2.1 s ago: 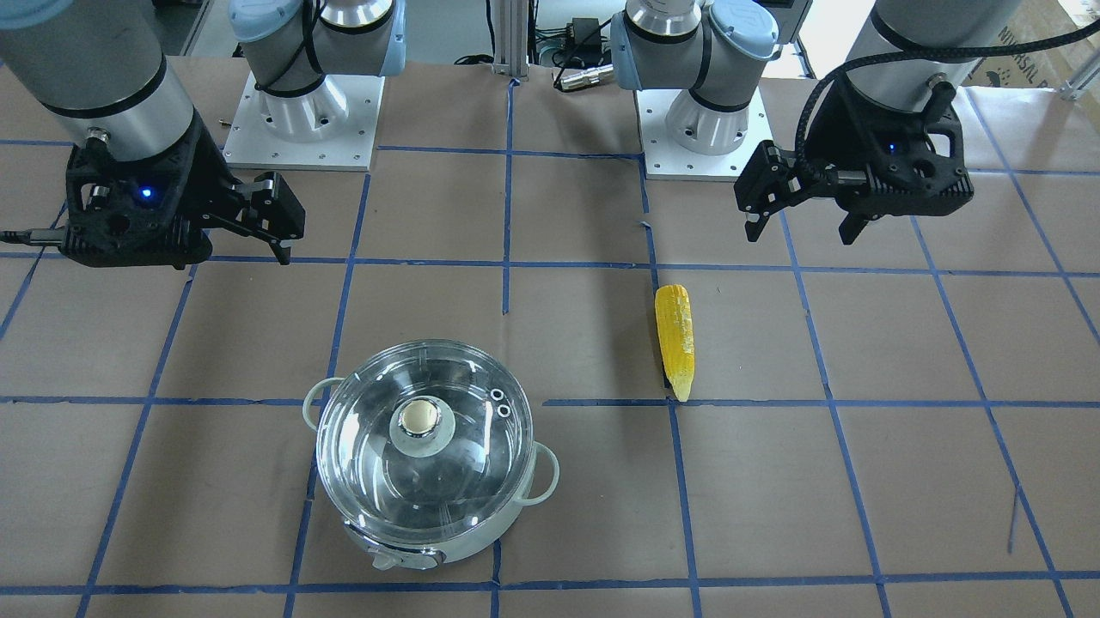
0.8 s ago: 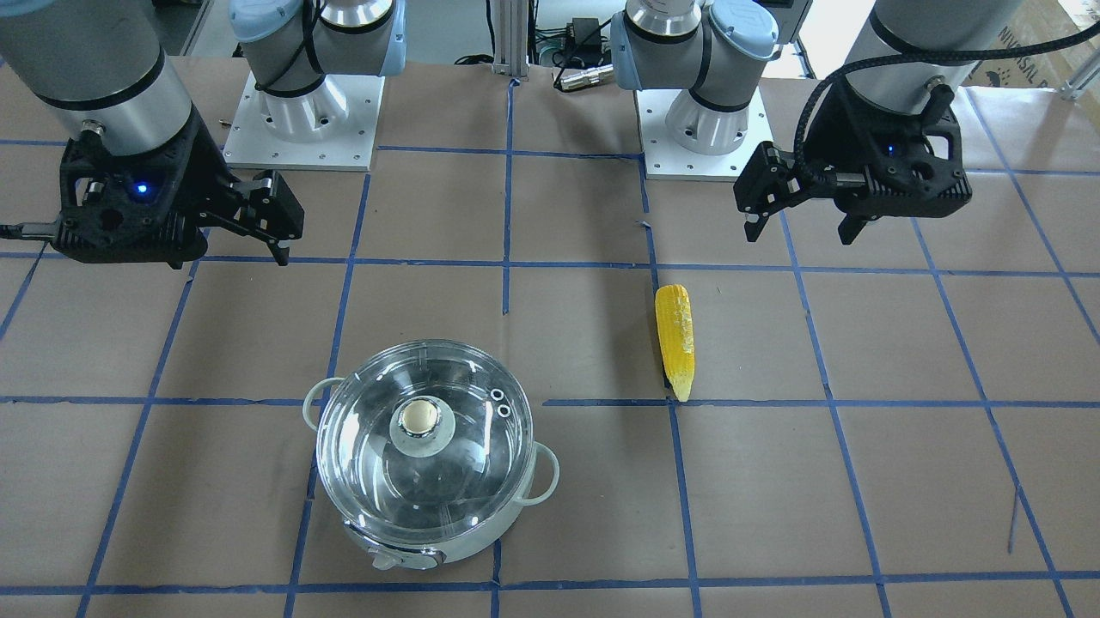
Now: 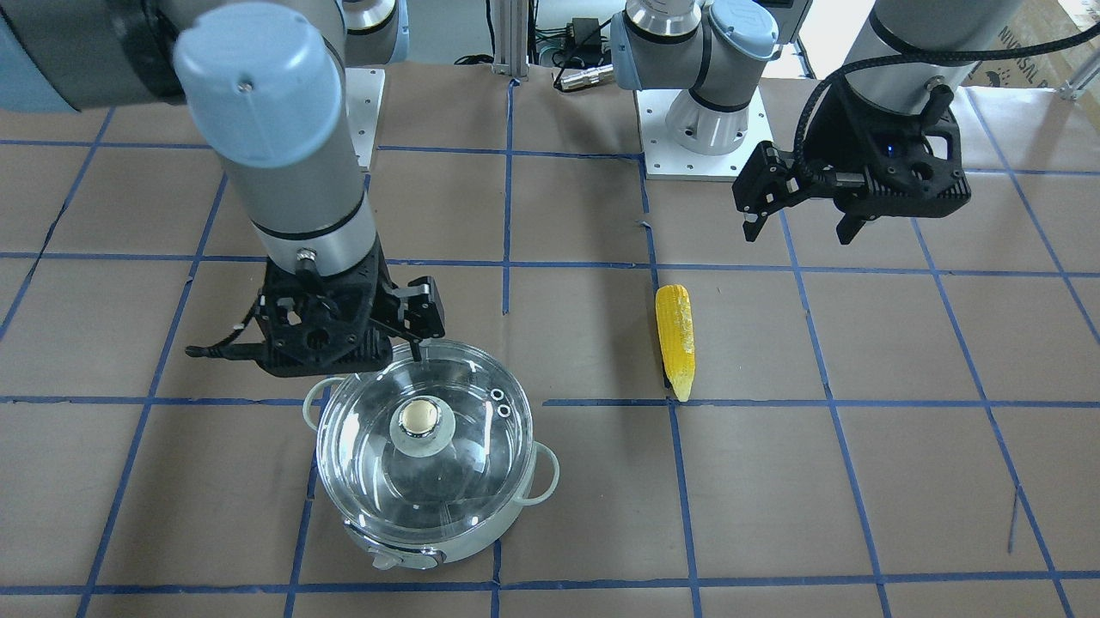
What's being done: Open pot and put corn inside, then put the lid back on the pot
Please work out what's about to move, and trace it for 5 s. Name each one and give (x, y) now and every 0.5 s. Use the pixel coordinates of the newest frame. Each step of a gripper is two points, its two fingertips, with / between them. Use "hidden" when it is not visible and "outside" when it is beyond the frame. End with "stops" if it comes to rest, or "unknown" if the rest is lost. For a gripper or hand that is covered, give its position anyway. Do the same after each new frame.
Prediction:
glass pot lid: (424, 438) (424, 438) (424, 438) (424, 438) (424, 438) (424, 438) (423, 434) (421, 430) (412, 419) (375, 375) (338, 345)
robot's left gripper: (833, 242)/(748, 240) (833, 243)/(748, 240) (834, 243)/(748, 240) (833, 243)/(748, 240) (833, 243)/(748, 241) (834, 244)/(749, 241) (835, 243)/(750, 241) (836, 243)/(750, 241) (837, 244)/(752, 241) (818, 249)/(737, 246) (759, 287)/(691, 284)
robot's right gripper: (409, 354)/(322, 360) (442, 391)/(360, 396) (452, 409)/(374, 415) (456, 418)/(379, 425) (451, 421)/(381, 426) (445, 423)/(389, 427) (443, 423)/(397, 427) (440, 421)/(397, 425) (436, 405)/(392, 409) (409, 360)/(360, 363) (350, 313)/(296, 316)

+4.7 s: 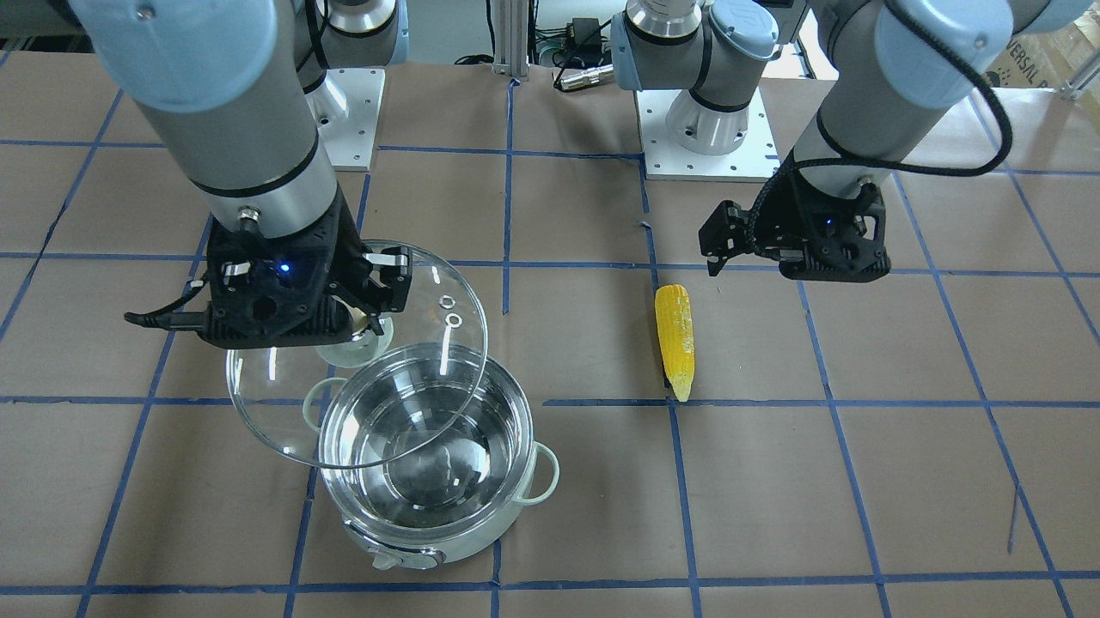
glass pot lid: (357, 354) (321, 336) (284, 319) (254, 306) (250, 306) (247, 307) (244, 307) stops
yellow corn cob: (676, 340) (676, 340) (676, 340) (676, 340) (681, 343) (685, 345) (690, 348) (695, 359) (635, 383) (508, 432) (476, 443)
robot's left gripper: (791, 270)/(716, 267) (734, 304)/(673, 301) (709, 328)/(654, 325) (699, 333)/(646, 330) (697, 335)/(649, 333) (685, 337)/(661, 336) (694, 343)/(676, 342) (698, 353)/(681, 354) (651, 370)/(631, 372) (526, 411)/(503, 408) (458, 438)/(436, 435)
robot's right gripper: (381, 333)/(330, 336) (326, 308)/(272, 310) (292, 289)/(240, 292) (267, 281)/(216, 283) (259, 279)/(208, 281) (258, 281)/(207, 284) (258, 284)/(207, 287) (258, 285)/(207, 288) (258, 284)/(207, 288) (258, 284)/(207, 288) (247, 286)/(195, 288)

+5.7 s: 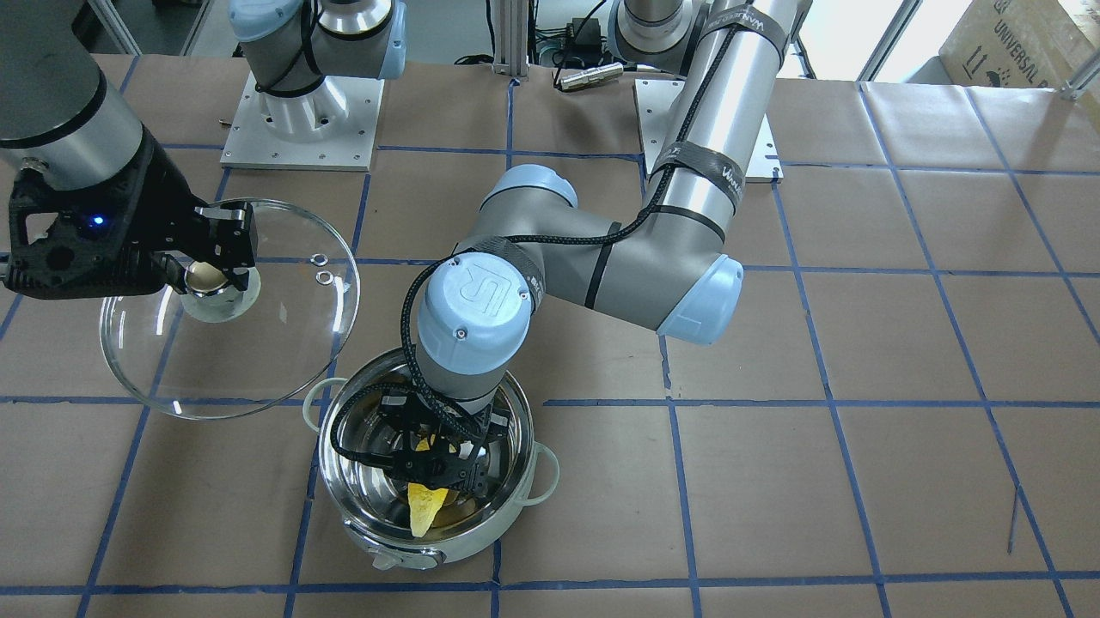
glass pot lid: (230, 309) (235, 309) (240, 309) (245, 309) (320, 353) (385, 393) (407, 410) (428, 428) stops
robot's left gripper: (450, 444)/(429, 440) (457, 442)/(426, 437) (481, 443)/(407, 431) (550, 427)/(468, 420) (689, 350)/(602, 349) (794, 239)/(709, 237) (821, 225)/(737, 226) (835, 240)/(749, 241) stops
robot's right gripper: (244, 286)/(192, 288) (244, 286)/(192, 288) (245, 286)/(194, 288) (265, 286)/(214, 289) (341, 317)/(292, 323) (404, 370)/(357, 378) (435, 402)/(391, 411) (445, 406)/(402, 416) stops

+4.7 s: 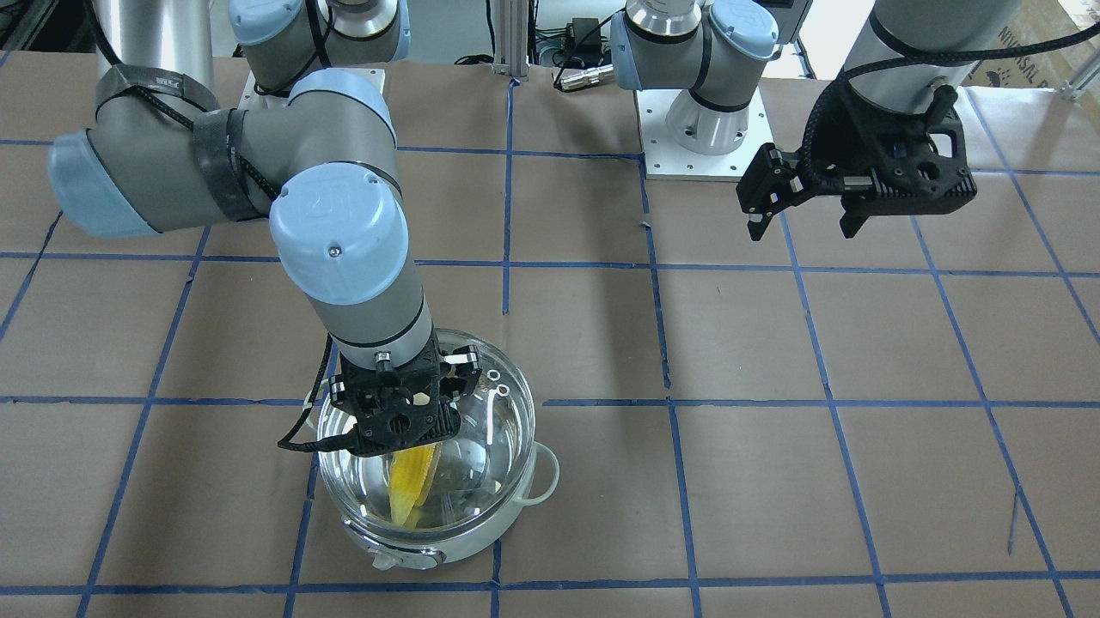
robot's right gripper: (443, 409)/(401, 418) (441, 411)/(398, 420) (441, 411)/(399, 421) (442, 412)/(400, 421) (444, 411)/(402, 420) (446, 412)/(398, 422) (449, 412)/(387, 425) (438, 404)/(364, 418) (428, 384)/(353, 398) (439, 390)/(369, 403) (441, 393)/(373, 406)

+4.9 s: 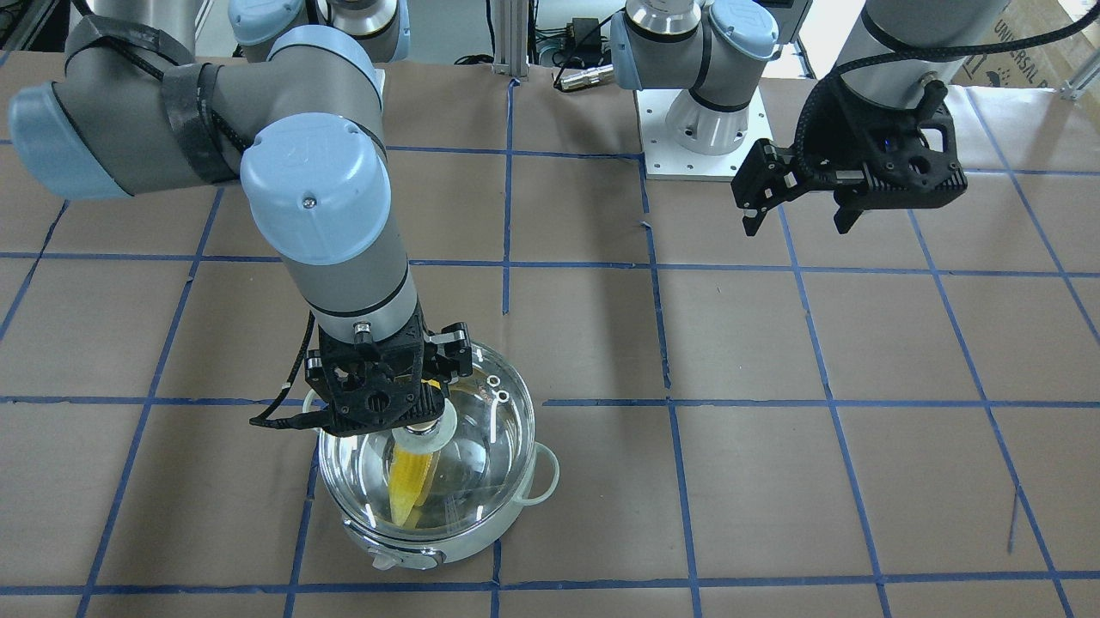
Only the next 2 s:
robot's left gripper: (831, 232)/(748, 234) (831, 232)/(748, 235) (831, 232)/(748, 235) (832, 253)/(749, 257) (836, 262)/(753, 266)
robot's right gripper: (441, 393)/(372, 405) (423, 396)/(351, 408) (307, 323)/(209, 333) (269, 265)/(175, 271) (272, 261)/(177, 268)

